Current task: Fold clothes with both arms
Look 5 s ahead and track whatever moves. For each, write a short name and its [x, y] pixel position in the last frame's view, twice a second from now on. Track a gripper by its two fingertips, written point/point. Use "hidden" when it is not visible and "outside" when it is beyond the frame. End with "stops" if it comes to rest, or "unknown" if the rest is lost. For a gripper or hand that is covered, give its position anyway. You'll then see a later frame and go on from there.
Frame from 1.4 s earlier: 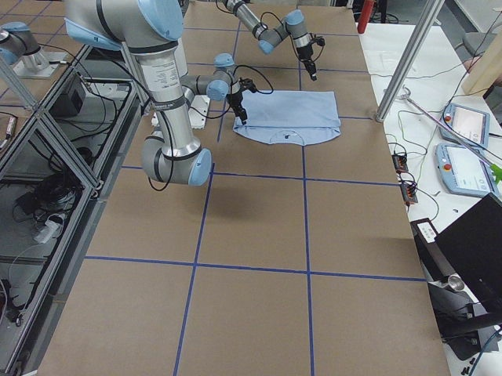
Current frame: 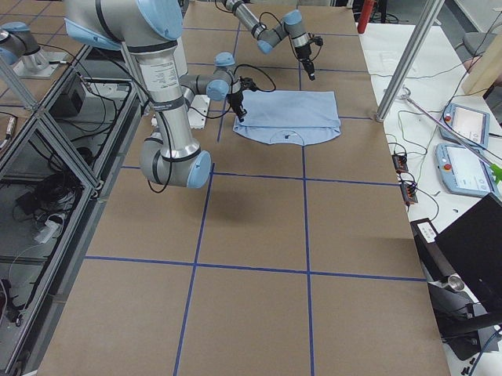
robot's right gripper: [242, 122]/[242, 122] [239, 133]/[239, 133] [235, 137]/[235, 138] [232, 133]/[236, 139] [240, 129]/[245, 136] [246, 133]/[249, 136] [250, 135]/[250, 135] [251, 138]/[251, 138] [247, 141]/[247, 141] [246, 138]/[247, 140] [243, 128]/[241, 138]

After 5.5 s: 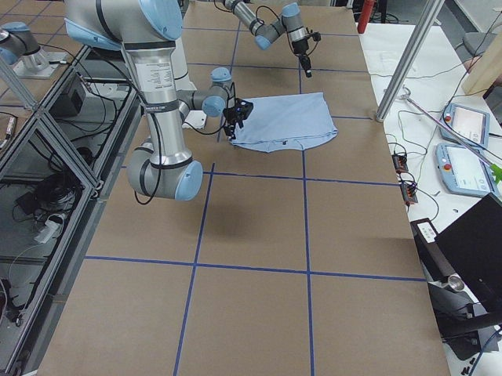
robot's left gripper: [309, 78]/[310, 79] [308, 77]/[309, 78] [308, 77]/[309, 78] [308, 77]/[310, 78] [308, 77]/[310, 78] [308, 77]/[310, 78] [308, 76]/[309, 77] [290, 74]/[291, 74] [259, 81]/[261, 82] [238, 90]/[241, 92] [229, 93]/[232, 95]
robot's right gripper: [241, 128]/[235, 139] [243, 128]/[235, 140] [244, 131]/[236, 142] [244, 134]/[236, 145] [243, 137]/[236, 145] [240, 141]/[238, 142] [239, 137]/[238, 138] [234, 131]/[233, 132] [230, 129]/[229, 130] stops

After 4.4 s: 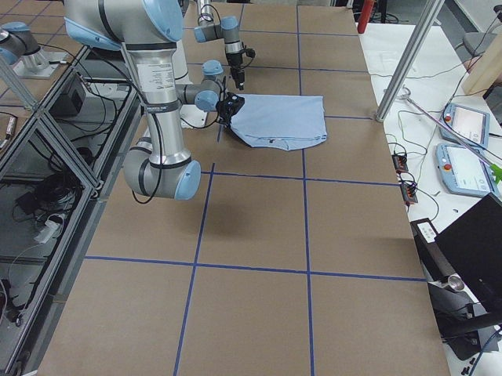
light blue shirt: [276, 121] [276, 121] [276, 121] [276, 121] [276, 118] [275, 116] [279, 115] [285, 117] stops
robot's left gripper: [240, 89]/[243, 91] [230, 93]/[233, 95] [226, 94]/[229, 96] [227, 96]/[227, 96] [223, 83]/[223, 83] [232, 69]/[232, 69] [266, 67]/[266, 67] [288, 72]/[288, 72] [315, 81]/[316, 81] [324, 71]/[328, 73] [316, 49]/[316, 52]
robot's right gripper: [230, 126]/[229, 127] [230, 126]/[229, 127] [230, 126]/[229, 127] [230, 126]/[229, 127] [230, 120]/[229, 121] [234, 106]/[233, 107] [261, 104]/[261, 105] [284, 109]/[283, 110] [308, 117]/[307, 119] [333, 118]/[326, 131] [337, 142]/[333, 160]

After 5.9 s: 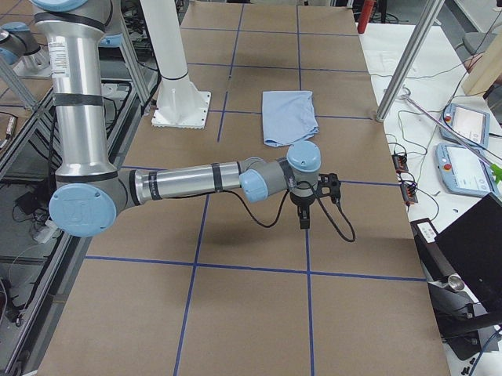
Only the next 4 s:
robot's left gripper: outside/[305, 3] outside outside/[298, 1] outside/[291, 2] stops
robot's right gripper: [295, 206]/[299, 230] [289, 213]/[292, 238] [287, 214]/[290, 239] [287, 216]/[290, 240] [283, 214]/[285, 238] [282, 213]/[285, 237] [282, 219]/[284, 243] stops

